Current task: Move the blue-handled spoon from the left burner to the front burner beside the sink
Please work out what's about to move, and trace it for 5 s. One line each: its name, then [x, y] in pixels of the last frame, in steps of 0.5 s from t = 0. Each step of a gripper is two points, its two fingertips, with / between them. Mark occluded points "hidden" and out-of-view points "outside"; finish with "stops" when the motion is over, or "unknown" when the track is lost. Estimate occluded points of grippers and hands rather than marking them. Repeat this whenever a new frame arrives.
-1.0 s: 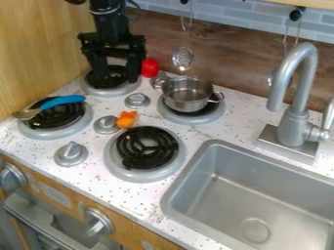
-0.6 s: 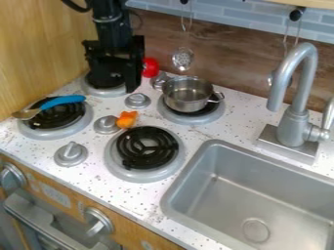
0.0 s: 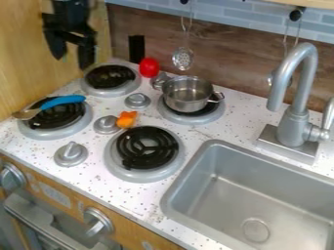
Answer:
blue-handled spoon: [49, 106] [49, 106] [49, 106] [49, 106] [49, 107] [50, 108] [50, 110] [57, 117] [68, 128] [82, 137] [104, 136]
black robot gripper: [59, 59]/[85, 69] [35, 70]/[54, 86] [30, 83]/[45, 101] [39, 87]/[51, 101] [42, 95]/[52, 105] [45, 101]/[53, 110] [47, 106]/[54, 114] [55, 116]/[61, 123] [66, 128]/[73, 135] [79, 138]/[86, 144] [102, 136]/[109, 143]

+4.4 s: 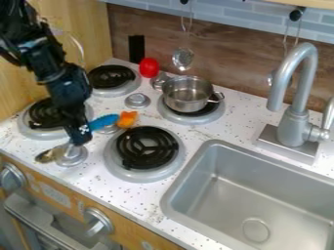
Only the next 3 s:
blue-handled spoon: [77, 137] [100, 137] [122, 136] [137, 140] [143, 143] stops
black robot gripper: [75, 138]/[81, 145] [97, 136]/[104, 143] [120, 135]/[128, 142] [135, 139]/[143, 147] [140, 137]/[157, 156] [140, 117]/[157, 132] [139, 106]/[156, 120]

